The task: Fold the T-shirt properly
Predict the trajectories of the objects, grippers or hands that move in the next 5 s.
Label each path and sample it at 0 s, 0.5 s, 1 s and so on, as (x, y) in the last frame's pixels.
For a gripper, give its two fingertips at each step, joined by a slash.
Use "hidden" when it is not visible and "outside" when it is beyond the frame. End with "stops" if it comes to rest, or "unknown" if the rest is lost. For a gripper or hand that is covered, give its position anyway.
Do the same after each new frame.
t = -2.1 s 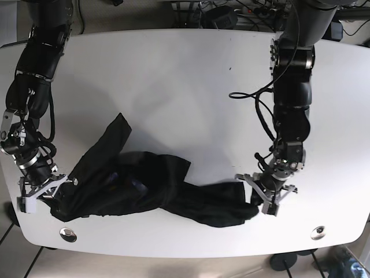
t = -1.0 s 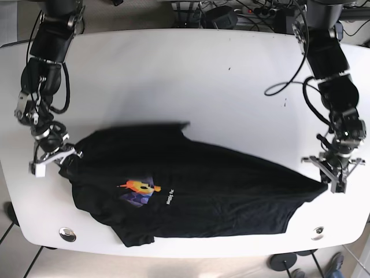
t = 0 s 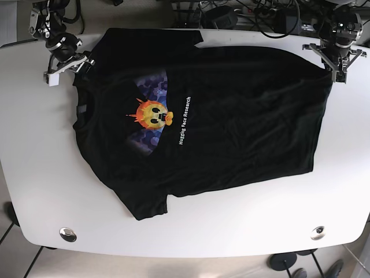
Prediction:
black T-shirt with sun print: (194, 117) (194, 117) (194, 117) (194, 117) (194, 117) (195, 116) (197, 116) (188, 172) (179, 219) (188, 177) (197, 132)
robot's left gripper: (332, 74)/(330, 74) (344, 110)/(328, 110) (319, 159)/(303, 158) (320, 172)/(304, 174) (329, 163)/(312, 167) (303, 164)/(288, 162) (311, 174)/(310, 174) (308, 213)/(306, 213) outside (315, 158)/(314, 157) (324, 114)/(323, 114)
robot's right gripper: (92, 80)/(84, 77) (83, 117)/(61, 108) (92, 147)/(67, 143) (110, 156)/(93, 152) (104, 153)/(102, 152) (104, 152)/(103, 152) (102, 152)/(101, 152) (83, 185)/(82, 185) outside (85, 127)/(83, 127) (92, 83)/(91, 83)

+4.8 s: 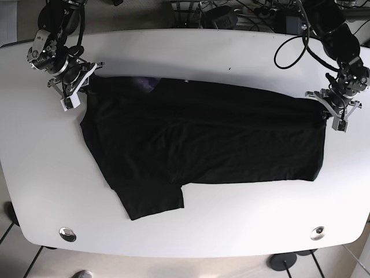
black T-shirt with sun print: (197, 137) (196, 125) (195, 113) (194, 109) (195, 107) (200, 105) stops
robot's left gripper: (323, 124)/(322, 123) (332, 110)/(331, 110) (352, 127)/(337, 124) (328, 108)/(314, 104) (321, 81)/(316, 79) (335, 69)/(325, 66) (334, 136)/(319, 131) (326, 147)/(311, 142) (326, 147)/(311, 142) (326, 142)/(311, 138) (351, 142)/(332, 146)
robot's right gripper: (93, 93)/(91, 93) (91, 73)/(84, 74) (94, 67)/(75, 72) (108, 51)/(88, 58) (97, 66)/(92, 68) (92, 69)/(86, 71) (111, 131)/(86, 138) (142, 156)/(124, 162) (130, 165)/(110, 169) (143, 159)/(123, 163) (140, 158)/(138, 158)

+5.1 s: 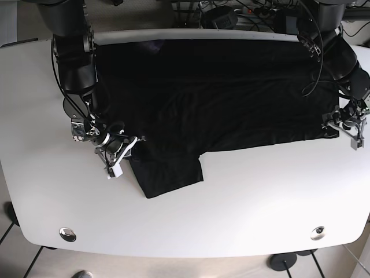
black T-shirt with sun print: (202, 104) (202, 104) (205, 109) (205, 85) (205, 80) (205, 80) (205, 80) (204, 78) (203, 77) (200, 82) (195, 102)
robot's left gripper: (346, 134)/(328, 139) (323, 139)/(322, 139) (322, 151)/(322, 151) (332, 116)/(332, 116) (340, 104)/(328, 102) (326, 109)/(314, 106) (324, 95)/(312, 93) (324, 97)/(312, 94) (329, 106)/(317, 103) (324, 88)/(312, 85) (307, 123)/(296, 120)
robot's right gripper: (139, 158)/(138, 158) (140, 162)/(139, 163) (116, 171)/(115, 171) (100, 111)/(99, 112) (111, 96)/(83, 101) (134, 123)/(109, 127) (136, 129)/(135, 129) (115, 105)/(113, 106) (100, 89)/(79, 92) (144, 76)/(142, 77) (108, 112)/(107, 112)

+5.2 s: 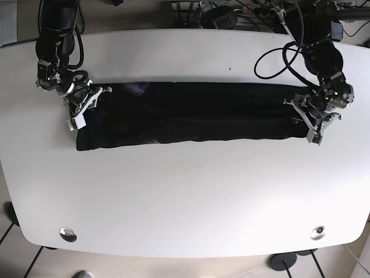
black T-shirt with sun print: (193, 114) (195, 114) (195, 114) (183, 115) (167, 115) (161, 116) (161, 116) (162, 116) (163, 116) (164, 116) (171, 118)
robot's left gripper: (307, 128)/(296, 125) (332, 126)/(313, 127) (318, 123)/(303, 124) (291, 138)/(288, 137) (203, 128)/(200, 126) (200, 139)/(194, 136) (164, 146)/(150, 134) (216, 141)/(215, 140) (228, 133)/(227, 133) (226, 131)/(225, 130) (210, 123)/(209, 122)
robot's right gripper: (107, 112)/(106, 112) (108, 111)/(106, 111) (108, 111)/(106, 111) (112, 112)/(111, 112) (112, 112)/(111, 112) (113, 111)/(111, 112) (113, 111)/(111, 112) (96, 136)/(84, 136) (87, 120)/(73, 112) (100, 121)/(97, 121) (174, 126)/(171, 128)

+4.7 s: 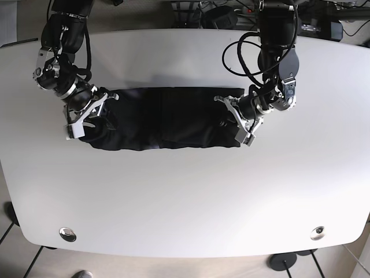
black T-shirt with sun print: (161, 118) (178, 117) (182, 115) (181, 112) (182, 111) (181, 118) (179, 124) (175, 130) (174, 137) (184, 142) (190, 145)
robot's left gripper: (219, 127)/(218, 126) (210, 122)/(209, 122) (202, 122)/(201, 121) (268, 139)/(267, 139) (284, 124)/(283, 124) (204, 116)/(203, 115) (198, 112)/(197, 111) (205, 123)/(204, 123) (211, 134)/(210, 134) (218, 189)/(214, 188) (189, 162)/(169, 157)
robot's right gripper: (112, 128)/(109, 129) (179, 122)/(176, 124) (191, 122)/(172, 131) (202, 126)/(179, 139) (209, 140)/(199, 144) (163, 159)/(151, 163) (142, 148)/(136, 149) (126, 159)/(120, 161) (126, 148)/(120, 149) (154, 108)/(148, 111) (134, 112)/(128, 115)

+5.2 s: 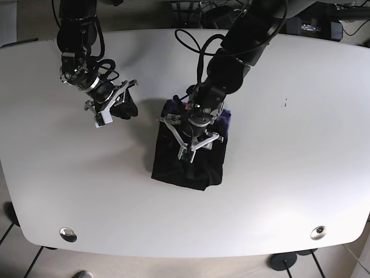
black T-shirt with sun print: (191, 145) (314, 145) (359, 115) (367, 101) stops
grey T-shirt with black lettering: hidden hidden hidden hidden hidden (232, 200) (232, 200) (232, 200) (228, 195) (217, 194) (201, 211)
robot's left gripper: (196, 155)/(177, 149) (316, 144)/(301, 139) (369, 107)/(355, 103) outside/(369, 118) (298, 173)/(279, 164) (254, 157)/(233, 149) (293, 170)/(265, 167) (264, 169)/(240, 170) (238, 164)/(238, 164) (232, 253)/(231, 253) outside
robot's right gripper: (134, 115)/(128, 118) (136, 126)/(129, 129) (137, 123)/(130, 127) (138, 121)/(131, 124) (93, 131)/(86, 132) (94, 124)/(87, 125) (153, 142)/(129, 152) (145, 138)/(120, 147) (144, 137)/(119, 147) (138, 130)/(112, 140) (139, 121)/(113, 131)

